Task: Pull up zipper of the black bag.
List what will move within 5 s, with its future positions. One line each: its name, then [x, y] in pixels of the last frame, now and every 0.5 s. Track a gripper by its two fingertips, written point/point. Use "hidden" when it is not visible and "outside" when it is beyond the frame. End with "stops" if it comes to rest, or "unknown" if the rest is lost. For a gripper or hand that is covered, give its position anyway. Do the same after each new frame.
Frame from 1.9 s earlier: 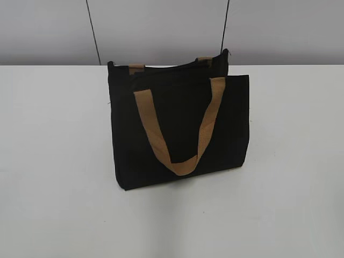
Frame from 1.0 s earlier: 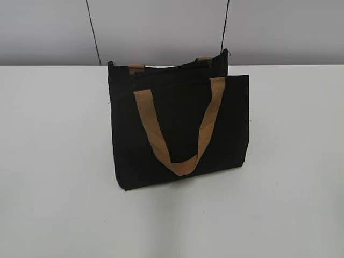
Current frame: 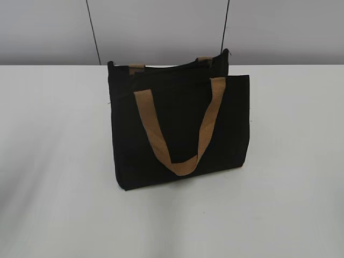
robot's left gripper: outside [20, 94]/[39, 99] [79, 124]/[93, 133] [103, 136]/[115, 146] [117, 130]/[128, 138] [121, 131]/[125, 134] [118, 125]/[118, 125] [100, 85]/[101, 85] [92, 69]/[92, 69] stops
robot's right gripper: outside outside outside outside outside outside outside outside outside outside [246, 157]/[256, 135]

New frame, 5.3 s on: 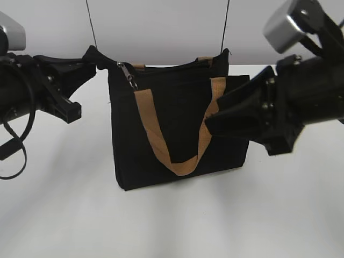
black tote bag with brown handles: [177, 122] [177, 122] [177, 122] [177, 122] [177, 122] [177, 123] [178, 121] [180, 118] [181, 116] stops
robot's left gripper: [92, 67]/[92, 67] [92, 63]/[93, 63] [92, 62]/[93, 63] [92, 62]/[93, 63] [84, 87]/[84, 87] [75, 103]/[75, 104] [72, 105]/[72, 105] [73, 102]/[73, 103] [72, 101]/[73, 101] [71, 105]/[72, 105] [71, 106]/[71, 107]
robot's right gripper: [203, 122]/[213, 105] [142, 91]/[151, 79] [126, 83]/[136, 74] [128, 77]/[131, 76] [132, 79]/[134, 77] [136, 80]/[136, 80] [143, 79]/[143, 79] [165, 68]/[165, 68] [182, 66]/[182, 65] [206, 67]/[206, 67] [233, 62]/[233, 62]

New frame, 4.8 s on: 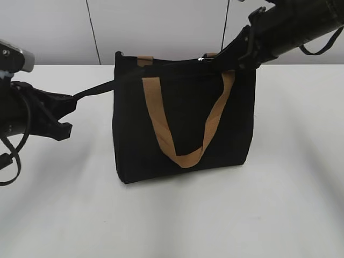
robot's left gripper: [71, 105]/[72, 105] [71, 107]/[71, 107] [64, 109]/[69, 111] [41, 113]/[67, 118] [7, 118]/[37, 119] outside outside stops
robot's right gripper: [221, 63]/[221, 63] [234, 64]/[234, 63] [236, 60]/[240, 57] [228, 64]/[239, 58] [235, 77]/[248, 68] [297, 125]/[313, 109] outside outside stops

